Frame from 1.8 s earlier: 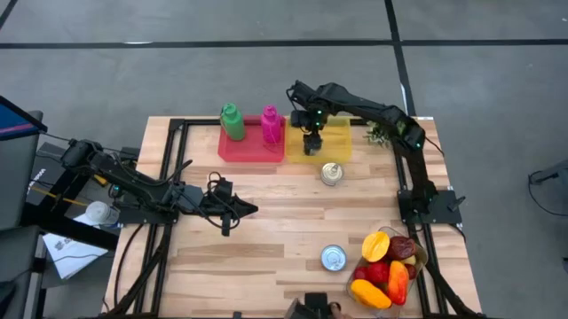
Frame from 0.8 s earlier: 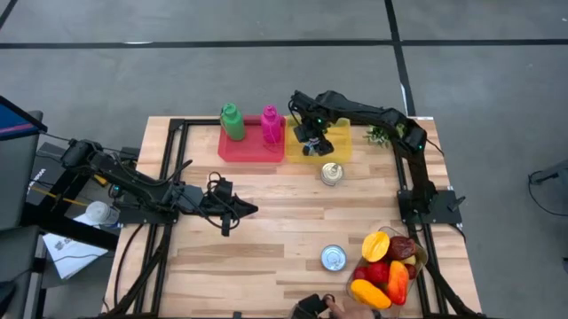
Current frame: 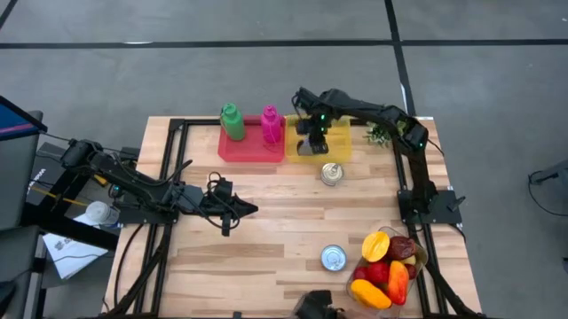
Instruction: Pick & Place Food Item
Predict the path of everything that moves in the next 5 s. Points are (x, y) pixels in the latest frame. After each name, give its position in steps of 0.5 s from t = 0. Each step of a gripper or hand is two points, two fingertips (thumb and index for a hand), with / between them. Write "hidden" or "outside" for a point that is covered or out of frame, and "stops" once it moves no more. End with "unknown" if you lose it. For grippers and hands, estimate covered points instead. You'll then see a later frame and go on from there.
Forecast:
small silver can: (305, 148) (303, 132) (302, 133) (294, 129) (291, 128) (307, 130) (310, 136) stops
pink bottle: (271, 125) (271, 125) (271, 125) (269, 125) (262, 131) (253, 145) stops
robot's right gripper: (312, 145)/(311, 139) (307, 128)/(312, 126) (305, 128)/(310, 125) (304, 123)/(309, 121) (305, 123)/(310, 123) (311, 130)/(316, 132) (310, 134)/(319, 136) (316, 136)/(326, 137) (342, 163)/(354, 158) (335, 169)/(350, 163) (325, 178)/(336, 177)

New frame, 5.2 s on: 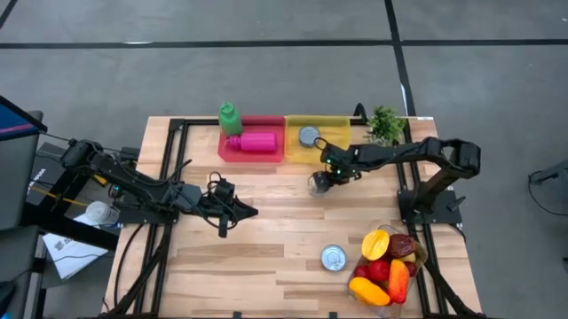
gold-lidded can: (319, 184) (314, 189) (315, 179) (326, 149) (332, 132) stops
robot's right gripper: (324, 185)/(330, 183) (325, 188)/(325, 188) (323, 176)/(323, 176) (331, 139)/(331, 139) (347, 128)/(347, 128) (348, 132)/(348, 132) (340, 140)/(340, 140) (338, 139)/(338, 139) (338, 139)/(338, 139) (337, 134)/(341, 139) (332, 144)/(342, 144)

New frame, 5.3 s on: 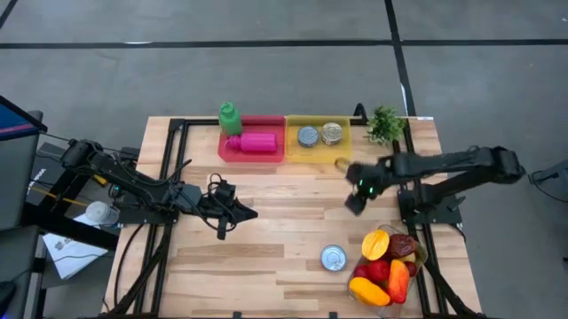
silver can with red label: (333, 258) (333, 258) (331, 256) (327, 248) (320, 236) (321, 212) (319, 171) (316, 137) (322, 146) stops
robot's right gripper: (348, 202)/(356, 194) (337, 246)/(343, 233) (337, 245)/(340, 240) (337, 239)/(337, 239) (329, 226)/(329, 226) (330, 203)/(330, 203) (323, 167)/(323, 167) (329, 136)/(329, 136) (332, 145)/(332, 145) (335, 150)/(335, 150) (328, 150)/(335, 149)

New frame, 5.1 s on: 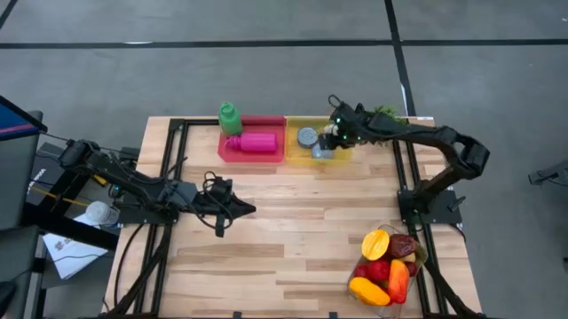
robot's left gripper: (256, 209)/(256, 210) (236, 154)/(237, 156) (223, 137)/(230, 145) (224, 141)/(232, 149) (227, 140)/(227, 140) (228, 138)/(230, 140) (218, 135)/(229, 143) (227, 141)/(229, 143) (227, 137)/(227, 137) (229, 127)/(229, 127) (232, 117)/(232, 117)
robot's right gripper: (326, 146)/(335, 145) (341, 134)/(348, 129) (354, 150)/(359, 145) (350, 157)/(354, 151) (344, 157)/(349, 151) (327, 172)/(333, 165) (327, 174)/(332, 167) (327, 175)/(332, 168) (322, 176)/(326, 170) (305, 174)/(312, 163) (294, 169)/(299, 155)

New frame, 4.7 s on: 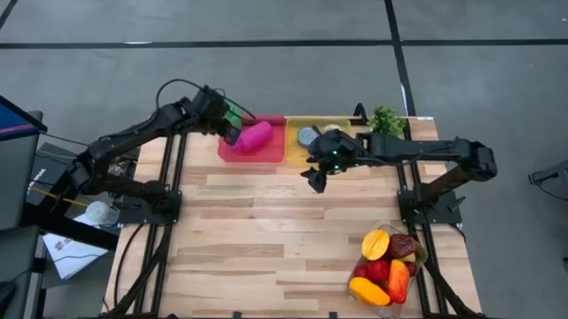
pink bottle: (251, 137) (249, 138) (259, 131) (264, 128) (258, 131) (252, 135) (250, 136) (255, 132) stops
robot's left gripper: (231, 125)/(231, 125) (234, 112)/(234, 112) (249, 103)/(249, 103) (253, 103)/(253, 103) (252, 103)/(252, 103) (243, 103)/(243, 103) (245, 108)/(245, 108) (259, 103)/(259, 103) (259, 93)/(259, 93) (261, 86)/(265, 91) (224, 49)/(234, 59)
robot's right gripper: (301, 173)/(307, 162) (289, 163)/(293, 149) (292, 157)/(296, 144) (294, 159)/(299, 145) (294, 153)/(298, 140) (294, 152)/(298, 139) (294, 152)/(298, 138) (295, 152)/(300, 139) (297, 154)/(301, 140) (298, 155)/(303, 142) (314, 134)/(319, 119)

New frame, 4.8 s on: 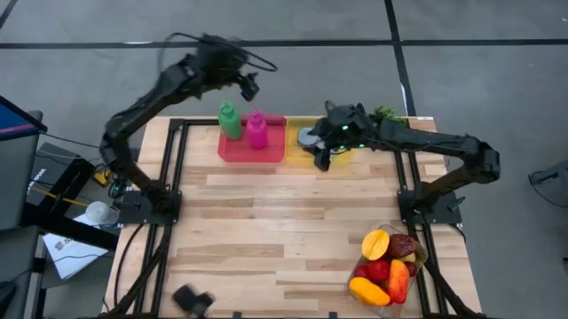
hand on the left: outside outside outside outside outside outside outside outside outside (18, 315)/(14, 306) (28, 310)/(24, 297)
robot's left gripper: (248, 63)/(259, 75) (177, 51)/(177, 51) (189, 113)/(189, 113) (210, 146)/(210, 146) (214, 158)/(214, 158) (220, 162)/(220, 162) stops
robot's right gripper: (302, 149)/(306, 135) (360, 109)/(362, 103) (372, 134)/(372, 133) (366, 149)/(366, 149) (367, 160)/(367, 160) (359, 165)/(359, 165) stops

